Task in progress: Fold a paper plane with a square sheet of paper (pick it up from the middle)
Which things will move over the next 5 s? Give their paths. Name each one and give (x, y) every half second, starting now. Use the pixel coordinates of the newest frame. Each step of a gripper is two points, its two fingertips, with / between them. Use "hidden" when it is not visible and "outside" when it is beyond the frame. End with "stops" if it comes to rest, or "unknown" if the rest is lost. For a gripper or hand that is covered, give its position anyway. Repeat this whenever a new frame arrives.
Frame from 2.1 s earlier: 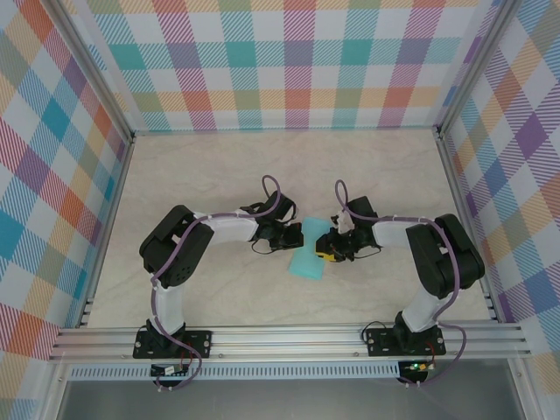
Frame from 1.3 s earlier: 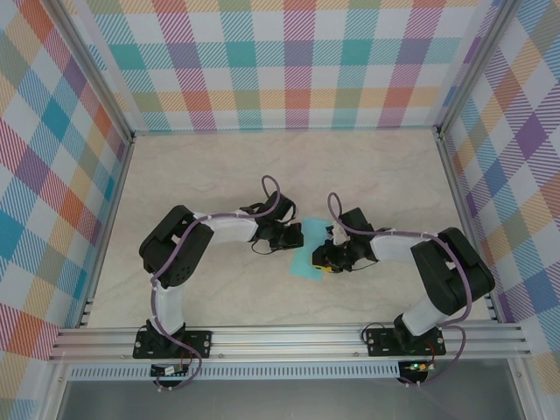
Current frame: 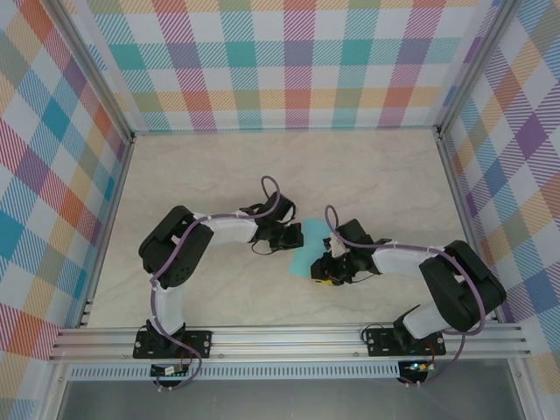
robot's left gripper: (302, 246)/(302, 246) (287, 248)/(294, 246) (281, 252)/(293, 249) (284, 255)/(296, 251) (286, 254)/(298, 250) (287, 255)/(299, 251) (294, 254)/(304, 250) (296, 253)/(305, 249) (297, 251)/(306, 248) (300, 249)/(310, 245) (303, 245)/(314, 241)
robot's right gripper: (310, 278)/(316, 280) (327, 251)/(336, 254) (321, 243)/(327, 245) (318, 243)/(324, 246) (320, 250)/(326, 252) (320, 250)/(327, 253) (321, 251)/(327, 253) (321, 251)/(327, 253) (322, 250)/(330, 253) (327, 253)/(336, 256) (329, 253)/(338, 257)

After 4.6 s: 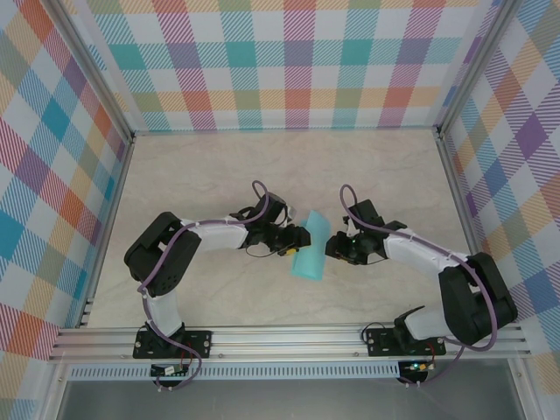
teal folded paper: (312, 247) (312, 247) (311, 247) (304, 240) (276, 231) (272, 250) stops
robot's left gripper: (300, 249)/(310, 244) (305, 242)/(316, 238) (306, 245)/(310, 243) (301, 235)/(301, 235) (274, 223)/(274, 223) (277, 243)/(277, 243) stops
robot's right gripper: (327, 253)/(337, 256) (329, 253)/(339, 256) (329, 253)/(339, 257) (330, 253)/(340, 257) (327, 249)/(341, 254) (311, 251)/(329, 254) (288, 276)/(305, 266) (269, 281)/(286, 266) (270, 273)/(283, 262) (270, 267)/(280, 260) (277, 264)/(278, 264)

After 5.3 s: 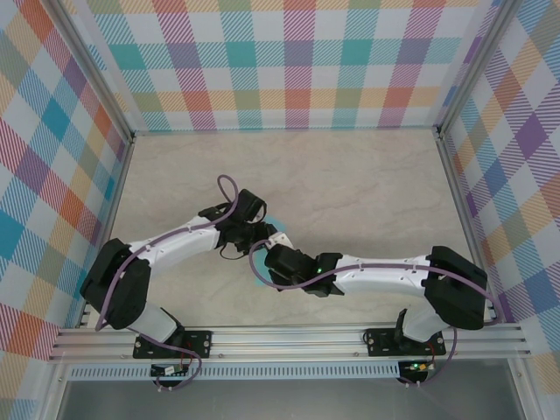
robot's left gripper: (262, 246)/(275, 242) (233, 251)/(248, 244) (243, 268)/(249, 266) (251, 272)/(255, 270) stops
robot's right gripper: (276, 266)/(277, 266) (266, 272)/(268, 271) (269, 275)/(271, 274) (269, 270)/(272, 269) (274, 269)/(276, 268) stops

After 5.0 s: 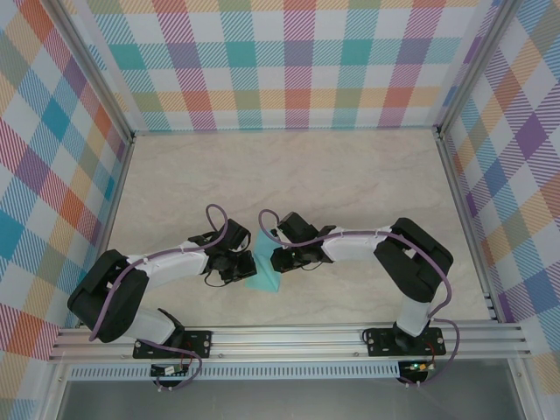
robot's left gripper: (250, 274)/(253, 273) (250, 274)/(253, 273) (250, 274)/(253, 273) (250, 274)/(253, 273) (247, 272)/(251, 271) (243, 269)/(250, 266) (250, 259)/(254, 258) (262, 253)/(263, 252) (261, 257)/(262, 257) stops

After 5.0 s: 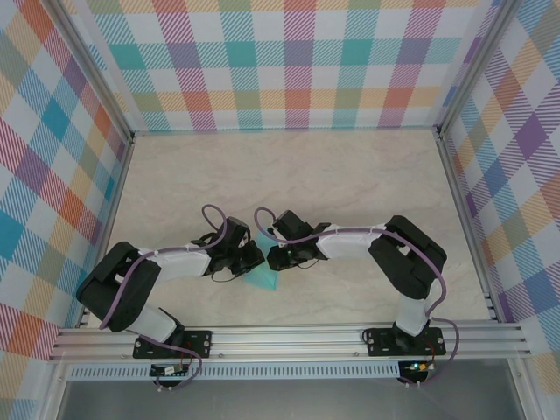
robot's right gripper: (271, 265)/(275, 264) (272, 258)/(279, 255) (265, 276)/(268, 276) (265, 277)/(269, 277) (270, 280)/(274, 279) (265, 279)/(270, 279) (263, 283)/(268, 282) (264, 283)/(269, 283) (268, 286)/(273, 286) (275, 290)/(279, 291) (262, 275)/(266, 276)

